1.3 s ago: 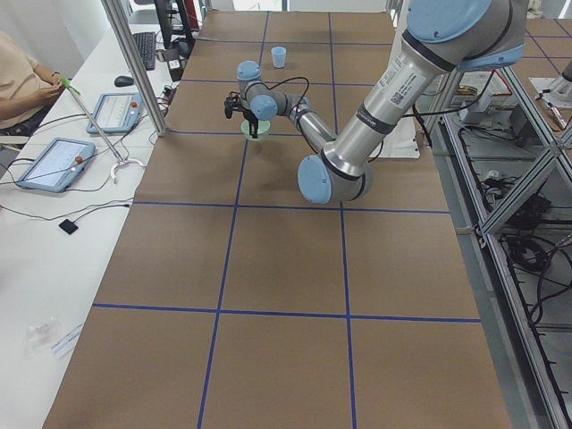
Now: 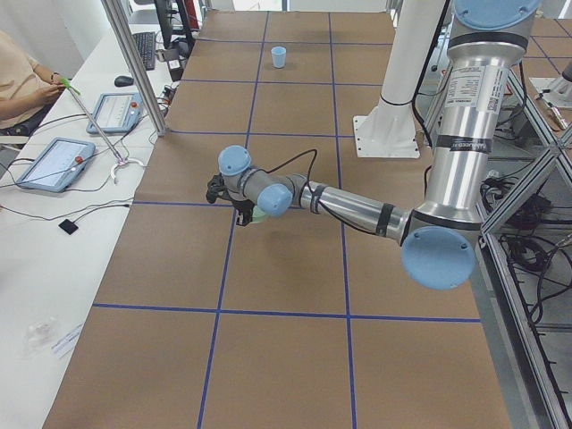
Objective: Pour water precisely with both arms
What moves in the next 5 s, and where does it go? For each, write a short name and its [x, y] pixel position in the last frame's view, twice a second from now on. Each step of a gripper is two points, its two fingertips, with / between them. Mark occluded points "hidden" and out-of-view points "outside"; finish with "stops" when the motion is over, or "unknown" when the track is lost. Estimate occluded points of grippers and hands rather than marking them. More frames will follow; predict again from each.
light green bowl: [256, 211] [262, 230] [268, 248] [272, 258] stops
robot's left gripper: [255, 230]/[255, 230] [267, 258]/[267, 257] [265, 267]/[266, 264] [257, 270]/[265, 246] [243, 270]/[253, 244] [233, 287]/[246, 259] [235, 314]/[248, 282] [238, 322]/[250, 289] [234, 314]/[241, 280] [231, 313]/[240, 280] [229, 311]/[240, 278]

